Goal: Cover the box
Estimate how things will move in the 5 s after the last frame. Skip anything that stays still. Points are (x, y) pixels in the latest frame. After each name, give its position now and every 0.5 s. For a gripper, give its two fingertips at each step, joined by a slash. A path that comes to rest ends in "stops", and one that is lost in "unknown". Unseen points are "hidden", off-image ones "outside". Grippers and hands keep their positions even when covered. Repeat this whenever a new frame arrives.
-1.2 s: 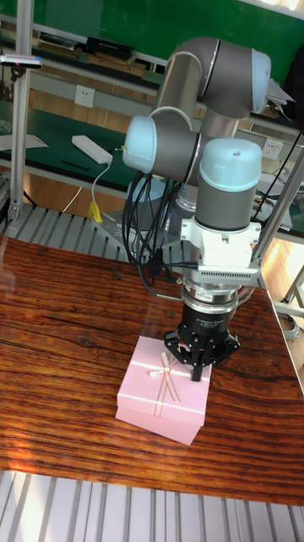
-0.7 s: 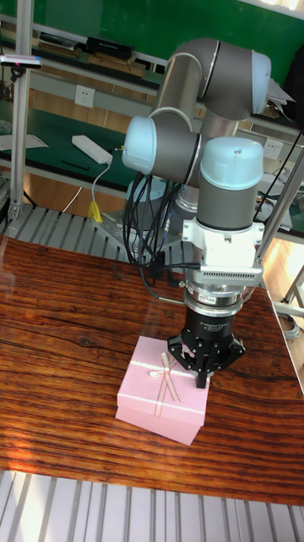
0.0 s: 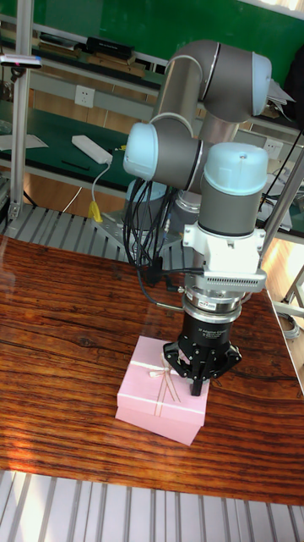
black two-finger gripper: (193, 395)/(198, 395) (193, 395)/(197, 396) (193, 395)/(197, 396) (190, 394)/(194, 395) (184, 393)/(188, 394) (181, 392)/(186, 393) (184, 395)/(188, 396) (188, 400)/(192, 401) (192, 406)/(197, 407) (194, 409)/(198, 410) (193, 413)/(197, 414)

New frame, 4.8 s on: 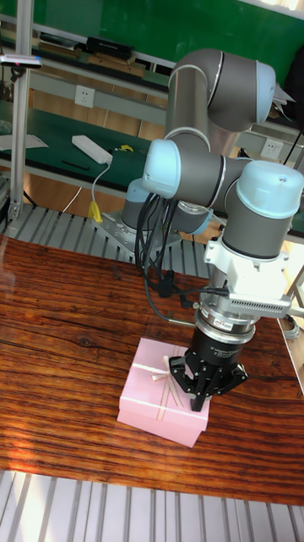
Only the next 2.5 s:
black two-finger gripper: (194, 411)/(198, 411) (192, 417)/(196, 418) (190, 418)/(194, 419) (186, 413)/(190, 414) (181, 410)/(185, 411) (171, 408)/(175, 409)

